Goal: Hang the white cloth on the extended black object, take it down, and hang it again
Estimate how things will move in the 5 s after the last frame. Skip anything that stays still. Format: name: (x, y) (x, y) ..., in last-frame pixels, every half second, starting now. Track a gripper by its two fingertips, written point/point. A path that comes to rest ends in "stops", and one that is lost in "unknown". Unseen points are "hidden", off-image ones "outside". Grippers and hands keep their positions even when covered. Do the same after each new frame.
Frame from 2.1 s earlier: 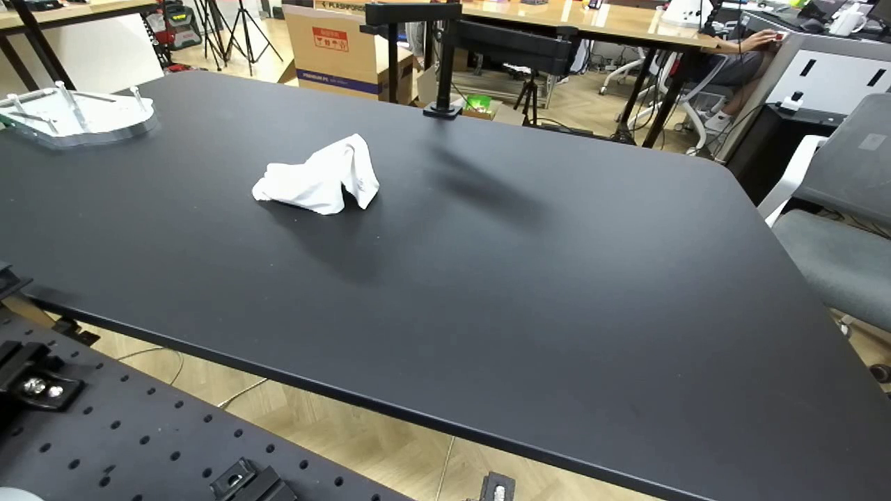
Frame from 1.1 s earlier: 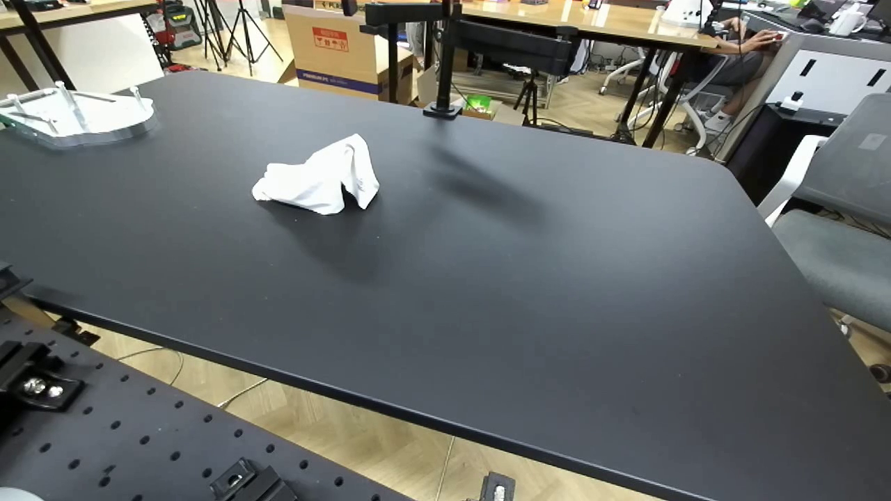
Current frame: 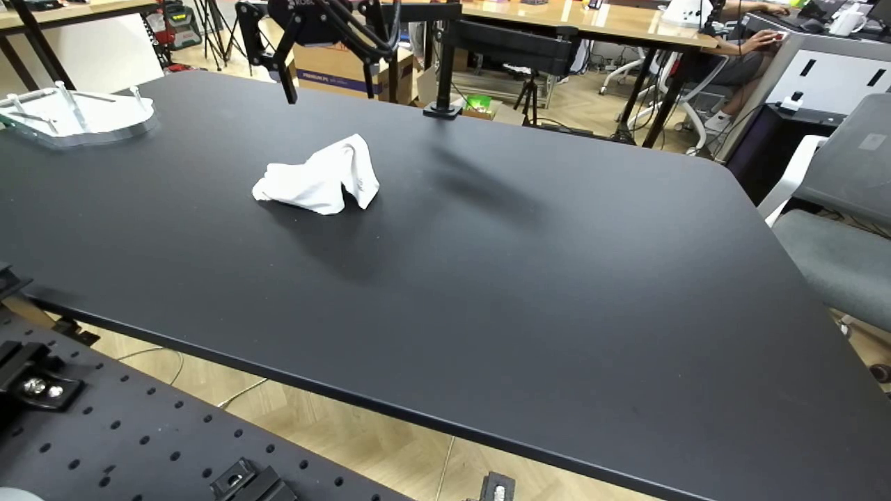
white cloth: (320, 178) (320, 178) (320, 178) (319, 181) (319, 184) (319, 186) (327, 165) (347, 113) (368, 60) (379, 39) (386, 30)
robot gripper: (292, 102)/(372, 97) (337, 105)/(404, 101) (352, 114)/(406, 117) (313, 145)/(353, 151) (302, 166)/(329, 173) (336, 168)/(348, 170) (345, 167)/(354, 168) outside outside outside outside

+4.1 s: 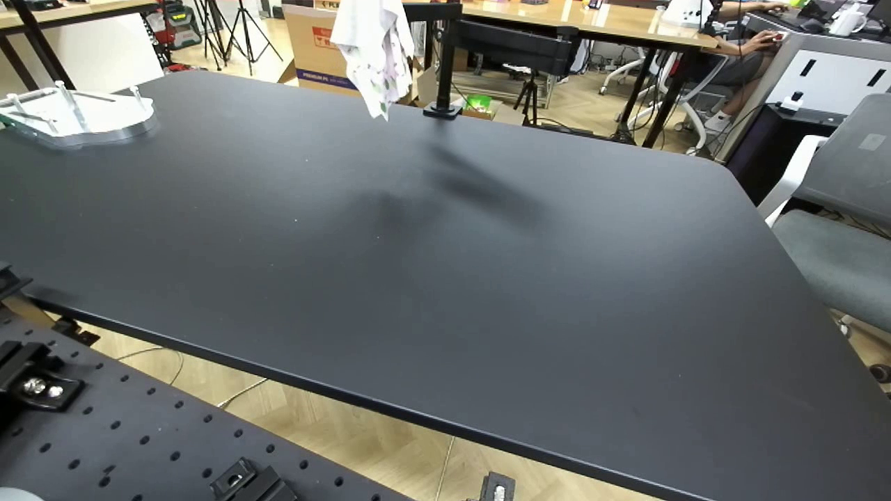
white cloth: (373, 46) (381, 37) (388, 28) stops

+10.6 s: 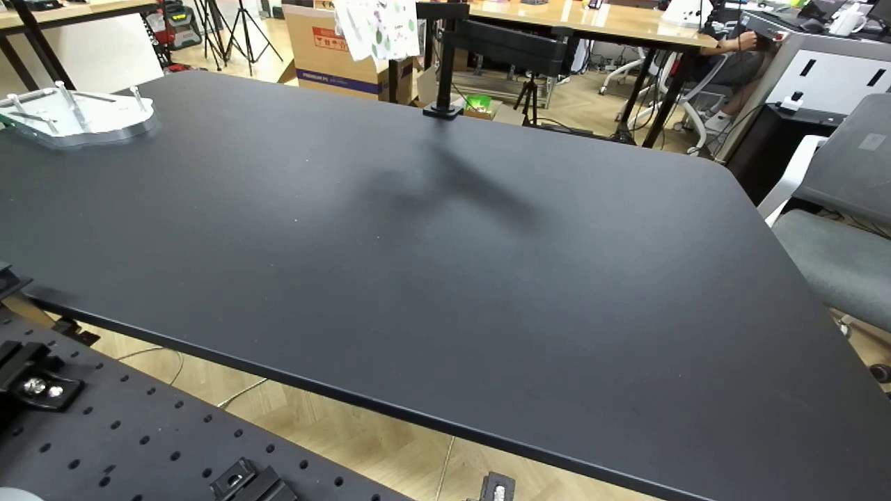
white cloth: (377, 24) (377, 24) (377, 24) (378, 23) (374, 20) (340, 15) (301, 26) (325, 86) (348, 146) (363, 186) (363, 186)

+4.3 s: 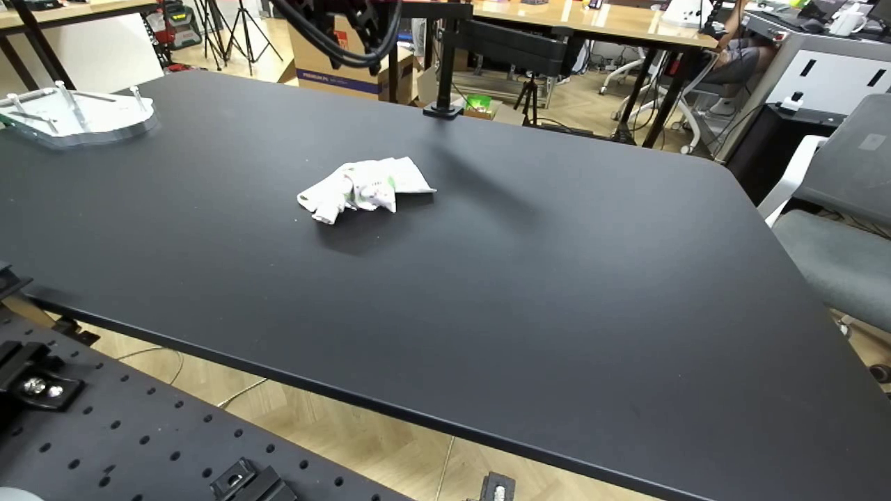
white cloth: (363, 186) (363, 186) (363, 186) (363, 186) (363, 186) (363, 186) (363, 187) (364, 184) (375, 127) (385, 69) (394, 29)
robot gripper: (336, 67)/(374, 72) (336, 50)/(379, 57) (337, 33)/(384, 42) (334, 70)/(386, 87) (340, 126)/(392, 149) (343, 156)/(394, 179) (347, 173)/(388, 191) (353, 180)/(380, 193) (363, 113)/(383, 121) (373, 45)/(387, 50) (379, 4)/(388, 7)

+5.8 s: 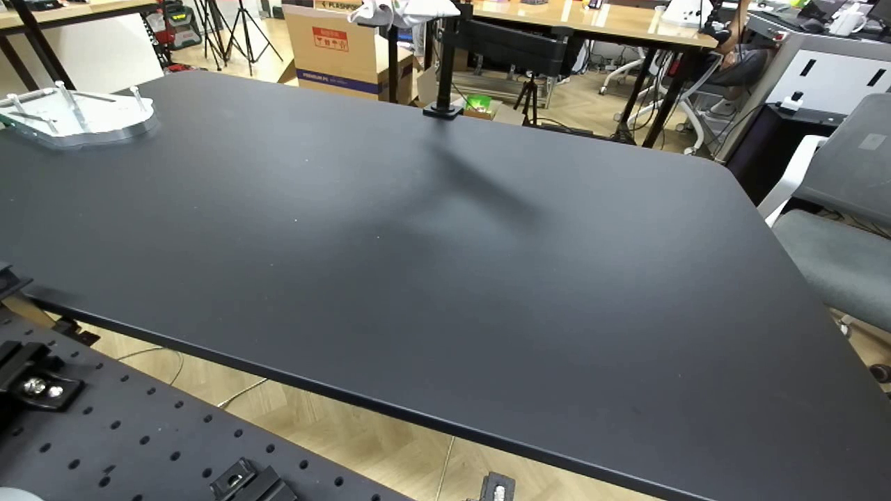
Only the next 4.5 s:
white cloth: (404, 7) hidden hidden hidden (363, 10) (353, 6) (372, 9) (374, 7) (374, 4) hidden

